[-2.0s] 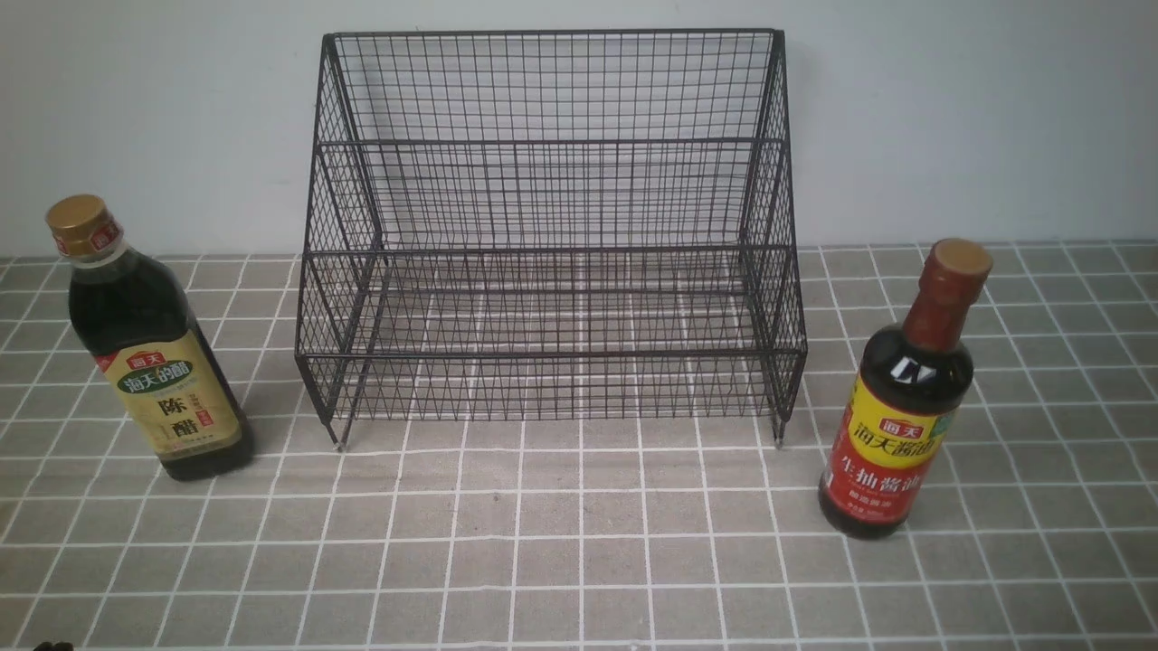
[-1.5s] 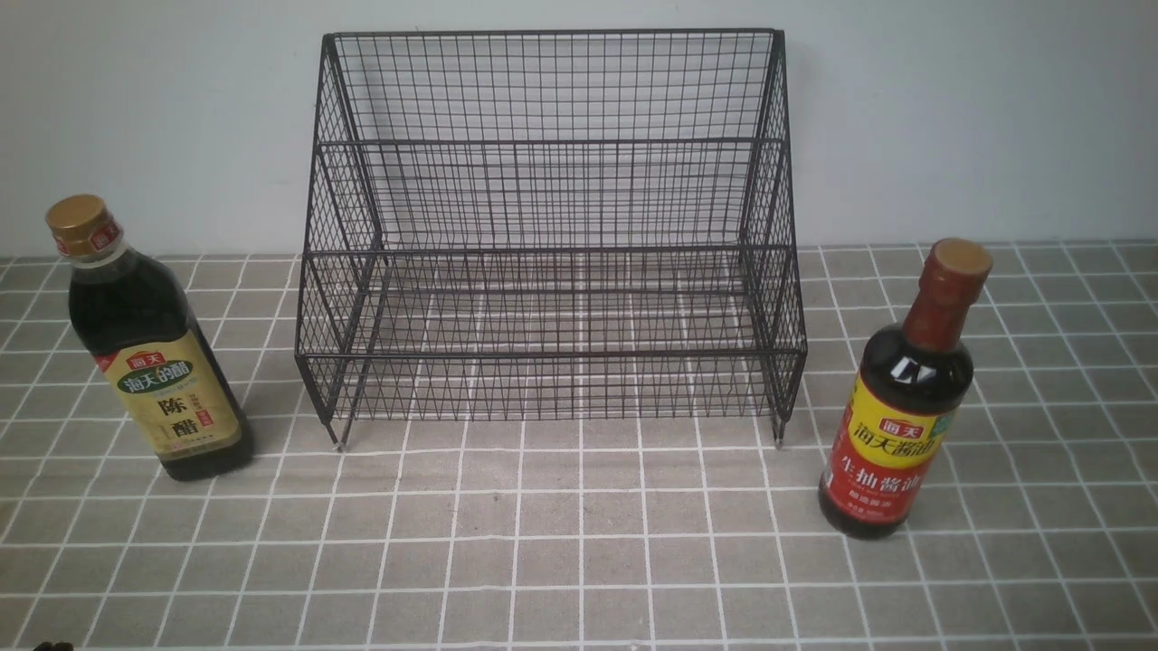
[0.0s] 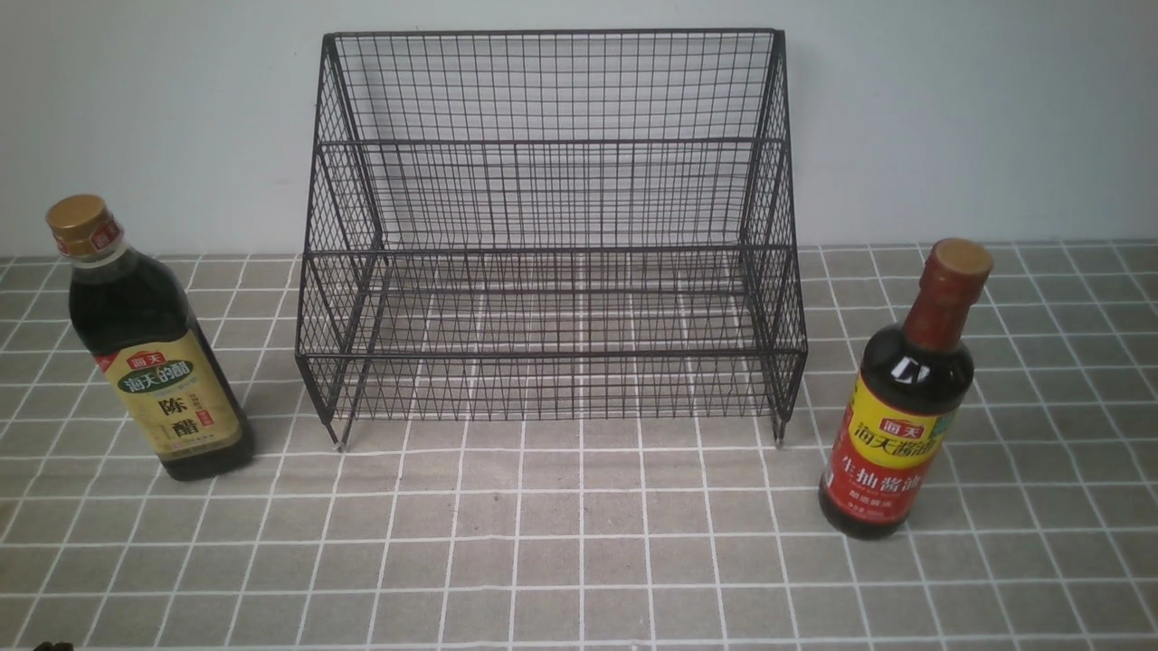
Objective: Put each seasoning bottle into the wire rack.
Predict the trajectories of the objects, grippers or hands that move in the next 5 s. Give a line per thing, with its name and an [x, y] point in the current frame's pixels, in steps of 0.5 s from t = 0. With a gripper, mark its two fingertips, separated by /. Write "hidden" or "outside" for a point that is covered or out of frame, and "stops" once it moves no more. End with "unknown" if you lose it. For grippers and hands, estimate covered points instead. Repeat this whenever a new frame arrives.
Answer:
soy sauce bottle with red and yellow label: [901, 401] [900, 402] [898, 403] [901, 258] [811, 88] [701, 133] [683, 206] stops
right gripper: outside [986, 284]/[989, 252] [909, 349]/[898, 303] [904, 206]/[883, 171] [821, 4]/[800, 0] [698, 56]/[676, 43] [687, 133]/[658, 104] [779, 94]/[755, 73] [1031, 9]/[1022, 0] outside outside

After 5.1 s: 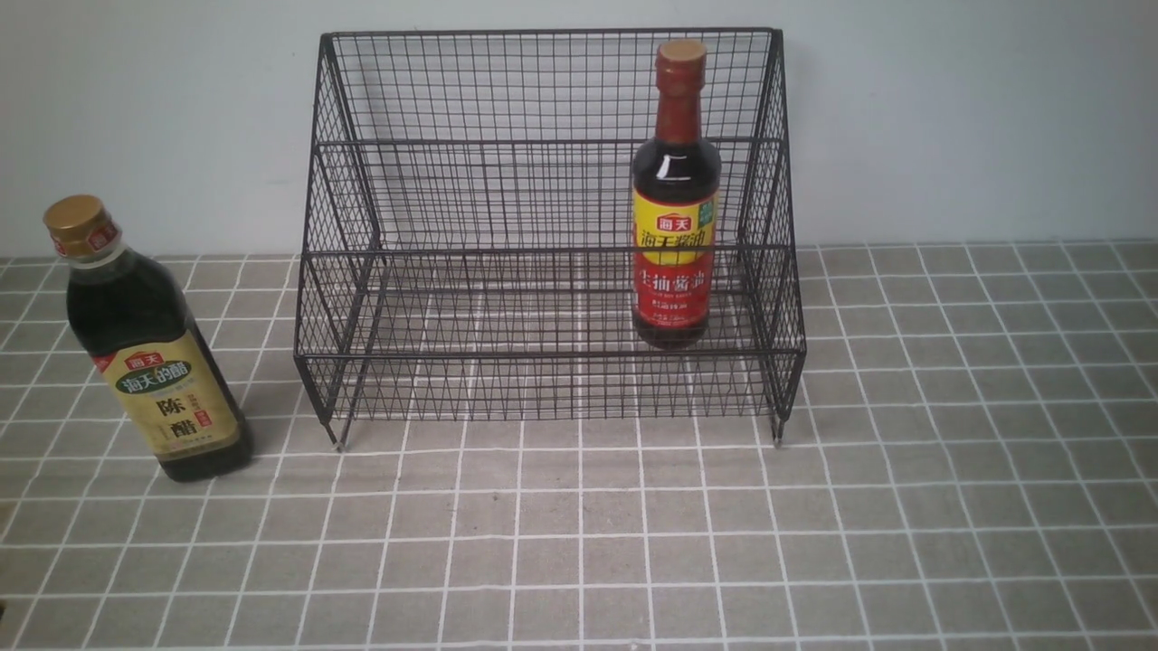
vinegar bottle with beige label: [154, 349] [154, 349] [152, 348] [181, 276] [232, 157] [311, 201] [346, 244] [365, 262] [384, 262] stops
left gripper: outside [52, 249]/[113, 343] [114, 207]/[179, 267] [160, 135]/[227, 176] [203, 0]/[268, 27] [318, 50]/[373, 100] [362, 98]/[411, 157] [373, 127]/[425, 175] [355, 139]/[414, 183] [300, 125]/[356, 145] outside

